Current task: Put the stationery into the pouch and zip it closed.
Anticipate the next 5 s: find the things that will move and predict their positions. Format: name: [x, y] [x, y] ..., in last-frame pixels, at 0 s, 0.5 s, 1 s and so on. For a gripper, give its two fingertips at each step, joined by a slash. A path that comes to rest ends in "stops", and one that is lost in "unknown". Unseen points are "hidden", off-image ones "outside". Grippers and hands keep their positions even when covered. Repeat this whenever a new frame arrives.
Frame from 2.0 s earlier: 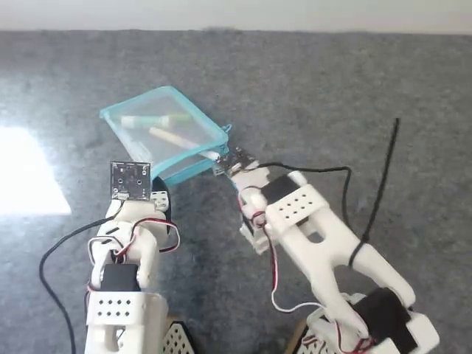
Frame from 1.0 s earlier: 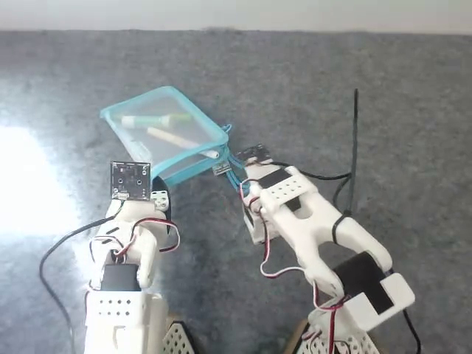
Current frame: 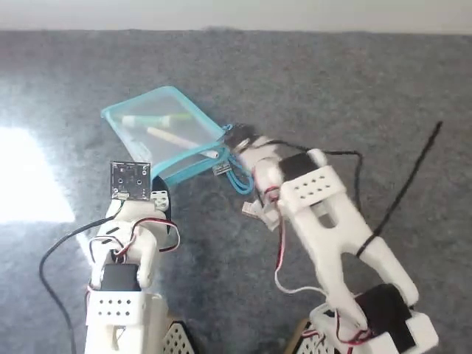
blue mesh zip pouch: [167, 136] [167, 136] [167, 136] [170, 136] [175, 136] [172, 136] [165, 136] [158, 136] [162, 136] [168, 136] [178, 145]
pink eraser: [256, 211] [256, 211] [256, 211] [249, 200] [240, 184] hidden hidden hidden hidden [160, 134] hidden
green and white glue stick: [145, 122] [145, 122] [145, 122] [150, 121] [158, 121] [155, 121] [147, 122] [139, 123] [142, 122] [148, 121] [160, 137]
cream and white pen: [183, 143] [183, 143] [182, 143] [185, 143] [190, 144] [185, 142] [173, 137] [160, 132] [165, 132] [173, 133] [184, 144]
green pen: [153, 118] [153, 118] [153, 118] [158, 118] [165, 118] [165, 118] hidden hidden hidden [157, 118] hidden
left gripper: [153, 176]/[158, 176] [153, 176]/[158, 176] [153, 176]/[158, 176] [156, 176]/[162, 177] [162, 178]/[167, 178] [162, 177]/[167, 178] [161, 176]/[166, 177] [160, 175]/[165, 175] [158, 175]/[163, 175] [156, 174]/[161, 174] [143, 152]/[149, 154]
right gripper: [259, 218]/[274, 198] [254, 218]/[269, 200] [255, 217]/[266, 203] [248, 205]/[256, 194] [220, 179]/[228, 168] [191, 160]/[200, 149] [179, 150]/[188, 139] [166, 139]/[176, 128] [193, 126]/[209, 112] [230, 113]/[252, 95] [266, 139]/[286, 126]

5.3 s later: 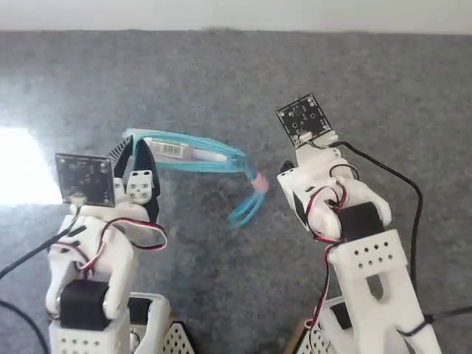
blue mesh zip pouch: [185, 152] [178, 151] [173, 150] stops
green and white glue stick: [167, 150] [157, 150] [151, 150] stops
cream and white pen: [190, 153] [182, 153] [177, 153] stops
left gripper: [133, 135]/[141, 139] [123, 136]/[131, 140] [117, 137]/[125, 140] stops
right gripper: [287, 161]/[305, 153] [271, 165]/[292, 153] [253, 169]/[283, 147] [233, 173]/[275, 140] [217, 178]/[257, 144] [224, 181]/[261, 150] [231, 184]/[264, 157] [238, 187]/[267, 164] [231, 185]/[262, 159] [223, 175]/[258, 149] [223, 172]/[249, 153]

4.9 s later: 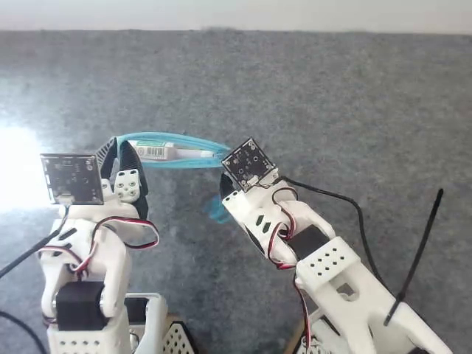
blue mesh zip pouch: [173, 150] [173, 150] [175, 151] [181, 152] [194, 153] [214, 158] [237, 168] [261, 179] [260, 177] [242, 167] [228, 159]
green and white glue stick: [151, 150] [151, 150] [152, 152] [161, 153] [179, 153] [204, 154] [238, 157] [272, 160] [271, 156] [247, 148] [227, 143]
cream and white pen: [177, 153] [177, 153] [178, 154] [184, 154] [197, 153] [205, 153] hidden hidden hidden hidden hidden
left gripper: [117, 137]/[125, 140] [117, 137]/[125, 140] [117, 138]/[125, 141] [123, 142]/[131, 145] [142, 146]/[148, 149] [167, 152]/[172, 155] [185, 160]/[190, 164] [203, 168]/[208, 173] [201, 167]/[206, 172] [185, 161]/[191, 165] [172, 156]/[178, 160]
right gripper: [223, 173]/[251, 151] [225, 171]/[241, 159] [231, 163]/[241, 156] [239, 159]/[249, 151] [239, 161]/[249, 152] [227, 169]/[236, 159] [215, 177]/[223, 168] [203, 185]/[209, 176] [212, 192]/[226, 177] [234, 198]/[263, 172] [252, 200]/[289, 169]

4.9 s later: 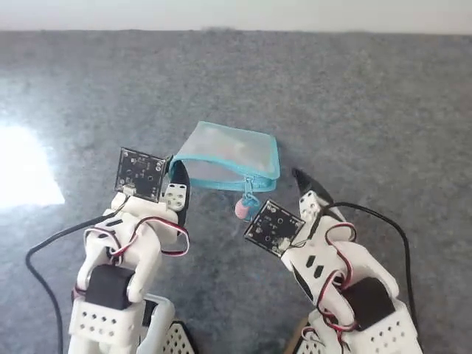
blue mesh zip pouch: [228, 159] [227, 159] [227, 163] [226, 162] [217, 131] [210, 119] [206, 123] [199, 134] [198, 142] stops
green and white glue stick: [227, 142] [227, 143] [231, 146] hidden [203, 114] [202, 110] [195, 115] [187, 125] [187, 132] hidden hidden
left gripper: [173, 156]/[178, 160] [171, 155]/[177, 159] [169, 154]/[175, 158] [165, 150]/[192, 155] [139, 142]/[187, 148] [192, 159]/[230, 173] [206, 158]/[242, 176] [205, 155]/[234, 168] [198, 155]/[207, 159] [162, 141]/[171, 145] [168, 142]/[178, 146]
right gripper: [252, 203]/[293, 168] [252, 189]/[276, 171] [253, 184]/[264, 178] [257, 178]/[263, 173] [252, 153]/[258, 149] [246, 145]/[252, 140] [242, 148]/[248, 143] [237, 160]/[243, 155] [241, 169]/[247, 163] [264, 175]/[270, 170] [242, 173]/[254, 160]

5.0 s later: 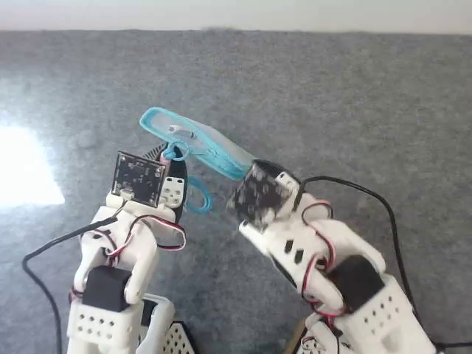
blue mesh zip pouch: [198, 143] [199, 143] [201, 143] [201, 153] [218, 156] [230, 155] [239, 153] [246, 159] [246, 157] [246, 154] [247, 150]
left gripper: [168, 142]/[178, 146] [170, 143]/[179, 147] [170, 144]/[179, 148] [133, 141]/[144, 142] [123, 136]/[134, 140] [135, 141]/[173, 149] [142, 142]/[192, 153] [172, 150]/[218, 165] [186, 154]/[229, 170] [138, 138]/[185, 148] [131, 141]/[180, 146]
right gripper: [242, 173]/[254, 160] [224, 161]/[232, 155] [231, 166]/[237, 160] [229, 173]/[235, 167] [258, 173]/[265, 167] [262, 169]/[291, 151] [273, 166]/[310, 142] [283, 180]/[319, 161] [289, 180]/[319, 164] [295, 167]/[308, 160] [298, 163]/[306, 158]

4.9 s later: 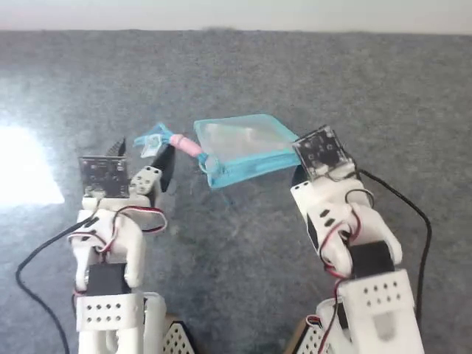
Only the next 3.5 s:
blue mesh zip pouch: [248, 149] [244, 152] [254, 161] [262, 169] stops
pink eraser: [232, 143] [232, 152] [240, 165] [246, 176] stops
green and white glue stick: [230, 132] [225, 132] [235, 140] [243, 147] stops
cream and white pen: [248, 142] [244, 143] [255, 156] [264, 167] stops
green pen: hidden [234, 127] [242, 135] [248, 141] stops
left gripper: [125, 137]/[173, 142] [157, 154]/[205, 162] [147, 148]/[188, 153] [142, 148]/[176, 150] [156, 173]/[182, 175] [171, 198]/[188, 200] [180, 215]/[191, 217] [183, 222]/[190, 224]
right gripper: [298, 161]/[305, 157] [300, 167]/[310, 162] [312, 174]/[321, 170] [324, 183]/[332, 180] [335, 199]/[342, 198] [345, 216]/[352, 215] [354, 227]/[360, 226] [359, 230]/[366, 230]

